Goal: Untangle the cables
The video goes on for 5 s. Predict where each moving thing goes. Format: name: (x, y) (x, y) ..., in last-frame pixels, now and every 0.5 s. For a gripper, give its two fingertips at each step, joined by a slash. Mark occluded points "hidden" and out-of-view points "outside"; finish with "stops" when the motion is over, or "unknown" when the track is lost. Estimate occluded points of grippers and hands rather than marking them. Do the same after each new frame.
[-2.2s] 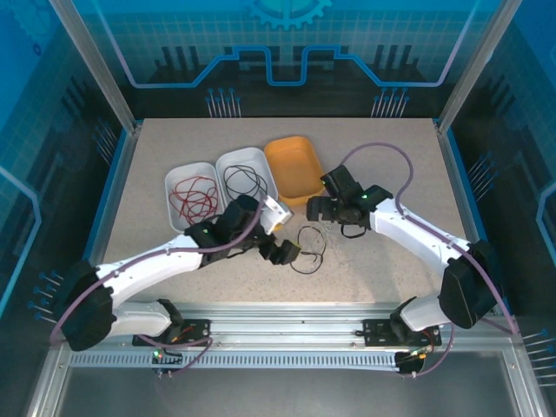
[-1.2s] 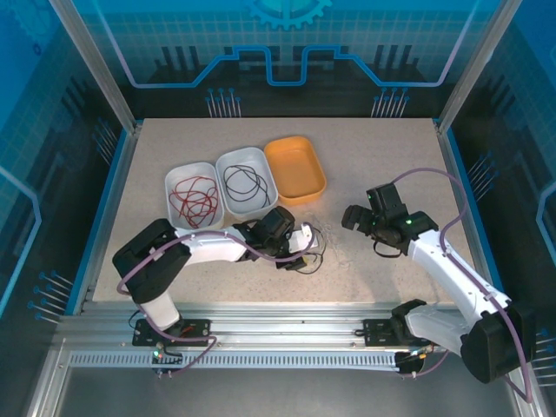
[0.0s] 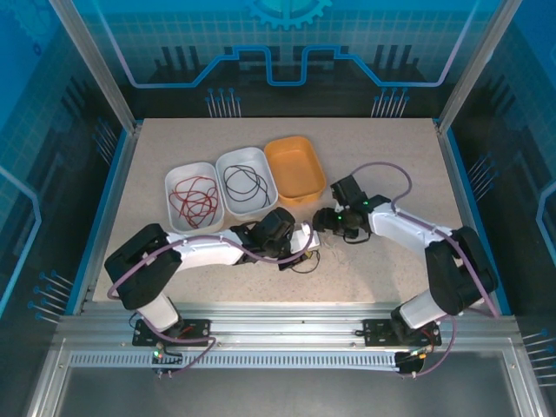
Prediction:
black cable: (304, 250) (303, 251) (293, 249) (279, 240) (269, 219) (261, 192) (253, 182) (249, 186) stops
robot's left gripper: (307, 255)/(307, 255) (305, 256)/(305, 256) (294, 249)/(294, 249) (275, 234)/(275, 234) (262, 207)/(262, 207) (255, 181)/(255, 181) (248, 172)/(248, 172) (239, 174)/(246, 179) (232, 167)/(253, 179) (230, 169)/(255, 178) (261, 209)/(288, 221)
robot's right gripper: (318, 227)/(337, 231) (308, 235)/(327, 236) (324, 234)/(328, 234) (334, 232)/(335, 232) (335, 233)/(337, 233) (332, 232)/(334, 232) (331, 230)/(333, 230) (328, 229)/(331, 230) (326, 230)/(331, 230) (326, 225)/(335, 226) (334, 226)/(353, 228)

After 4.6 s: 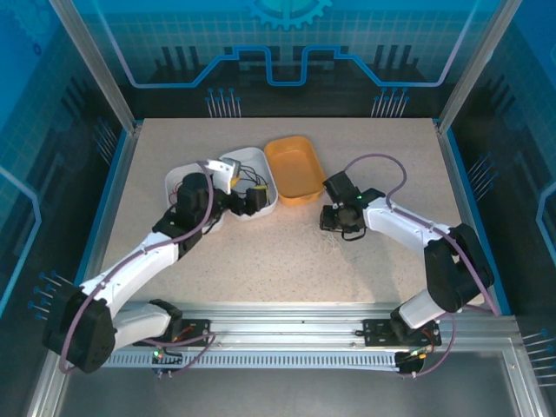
thin white cable: (322, 231) (322, 231) (322, 231) (322, 231) (322, 231) (322, 231) (319, 231) (315, 231) (311, 231) (304, 230) (298, 229)
robot's left gripper: (239, 177)/(265, 187) (266, 216)/(293, 228) (286, 229)/(307, 237) (299, 233)/(310, 238) (298, 238)/(306, 241) (301, 237)/(308, 239) (303, 237)/(303, 237) (298, 239)/(298, 239) (296, 237)/(296, 237) (291, 234)/(291, 234) (279, 227)/(279, 227)
robot's right gripper: (326, 224)/(337, 225) (335, 226)/(364, 230) (348, 232)/(379, 239) (349, 231)/(380, 240) (351, 232)/(382, 242) (352, 230)/(382, 241) (348, 233)/(377, 242) (338, 236)/(361, 240) (320, 234)/(339, 234) (319, 240)/(334, 239) (325, 241)/(335, 241)

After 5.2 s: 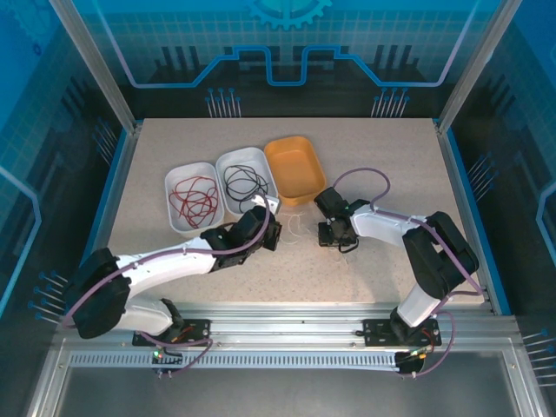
thin white cable: (295, 228) (290, 228) (289, 228) (288, 227) (288, 220) (290, 215) (290, 213) (292, 212) stops
thin white cable: (325, 243) (321, 245) (319, 245) (317, 245) (312, 246) (308, 246) (306, 244) (307, 243) (310, 240) (307, 240) (304, 240)
thin white cable: (324, 242) (321, 244) (318, 244) (316, 244) (312, 245) (308, 245) (306, 243) (307, 242) (310, 240) (307, 239) (303, 238)
robot's left gripper: (274, 223)/(274, 223) (271, 222)/(271, 222) (272, 223)/(272, 223) (275, 221)/(275, 221) (273, 210)/(273, 210) (276, 204)/(276, 204) (278, 205)/(278, 205) (281, 207)/(281, 207) (274, 202)/(274, 202) (263, 196)/(263, 196) (271, 201)/(271, 201)
robot's right gripper: (326, 241)/(336, 241) (319, 232)/(333, 231) (307, 227)/(317, 227) (290, 229)/(302, 229) (293, 232)/(304, 233) (312, 223)/(324, 223) (297, 222)/(314, 221) (296, 214)/(307, 214) (329, 213)/(329, 213) (346, 218)/(346, 218) (328, 220)/(342, 221)

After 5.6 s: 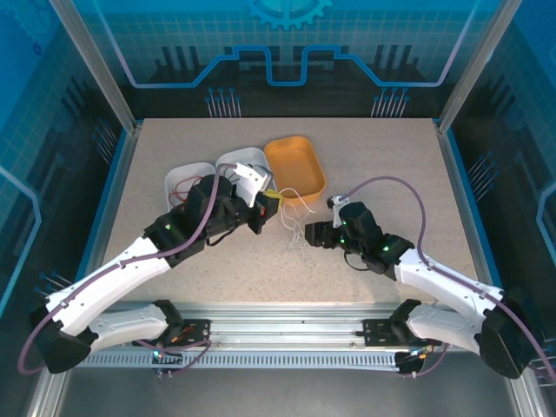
thin white cable: (294, 210) (295, 205) (296, 199) (286, 176) (285, 165) (289, 163) (293, 160) (296, 163) (300, 169) (298, 171) (296, 172)
thin white cable: (298, 237) (301, 240) (303, 243) (306, 236) (307, 233) stops
robot's left gripper: (281, 197)/(281, 197) (284, 188)/(284, 188) (285, 183)/(285, 183) (266, 157)/(266, 157) (255, 129)/(255, 129) (274, 118)/(274, 118) (283, 134)/(283, 134) (285, 151)/(285, 151) (280, 155)/(289, 157) (274, 149)/(292, 153) (260, 159)/(289, 166)
robot's right gripper: (308, 228)/(326, 225) (287, 237)/(304, 231) (292, 235)/(305, 232) (305, 238)/(313, 237) (309, 238)/(322, 237) (315, 236)/(330, 235) (325, 237)/(340, 237) (331, 236)/(347, 236) (331, 236)/(348, 237) (331, 236)/(348, 236) (327, 233)/(343, 234)

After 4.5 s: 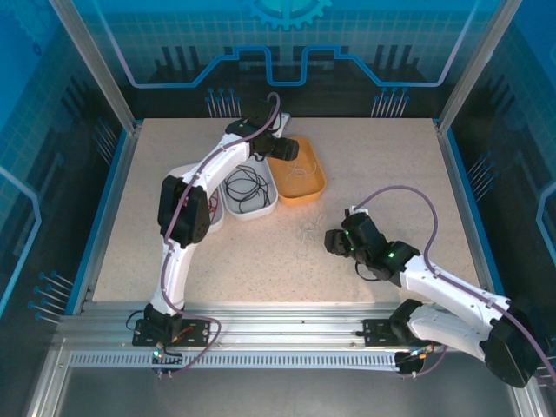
thin white cable: (308, 235) (308, 235) (308, 235) (309, 235) (314, 238) (318, 240) (322, 243) (325, 245) (328, 244) (335, 239) (347, 231)
thin white cable: (309, 231) (309, 231) (309, 231) (310, 232) (314, 235) (318, 238) (322, 240) (325, 242) (328, 242) (334, 239) (341, 234)
robot's left gripper: (274, 149)/(292, 153) (260, 159)/(288, 167) (245, 203)/(272, 204) (242, 215)/(268, 215) (246, 220)/(273, 220) (275, 226)/(296, 229) (292, 233)/(310, 239) (296, 239)/(311, 245) (296, 239)/(309, 245) (295, 239)/(308, 245) (288, 234)/(306, 242)
robot's right gripper: (331, 236)/(348, 236) (327, 233)/(343, 234) (319, 220)/(333, 221) (316, 222)/(325, 222) (324, 220)/(324, 220) (338, 230)/(338, 230) (342, 234)/(342, 234) (343, 239)/(343, 239) (343, 231)/(343, 231) (355, 206)/(355, 206) (352, 196)/(352, 196)

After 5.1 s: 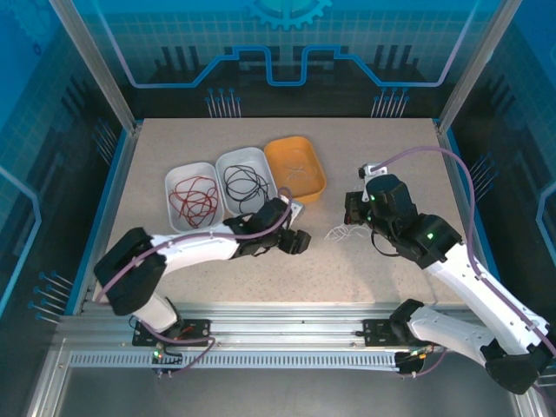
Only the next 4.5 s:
thin white cable: (349, 229) (342, 225) (335, 220) (330, 216) (330, 214) (330, 211) (329, 209) (329, 211) (323, 216) (321, 217)
thin white cable: (342, 233) (337, 230) (331, 227) (328, 225) (328, 224) (329, 225) (327, 226) (330, 219) (334, 227) (324, 224)
robot's left gripper: (288, 230)/(306, 240) (299, 229)/(312, 248) (309, 226)/(319, 247) (314, 224)/(321, 238) (316, 226)/(318, 230) (311, 227)/(311, 227) (294, 223)/(294, 223) (273, 228)/(273, 228) (259, 230)/(259, 230) (249, 224)/(249, 224)
robot's right gripper: (350, 196)/(350, 196) (345, 191)/(345, 191) (339, 187)/(339, 187) (333, 186)/(333, 186) (336, 185)/(336, 185) (342, 183)/(342, 183) (357, 185)/(357, 185) (388, 187)/(388, 187) (407, 195)/(407, 195) (410, 210)/(410, 210)

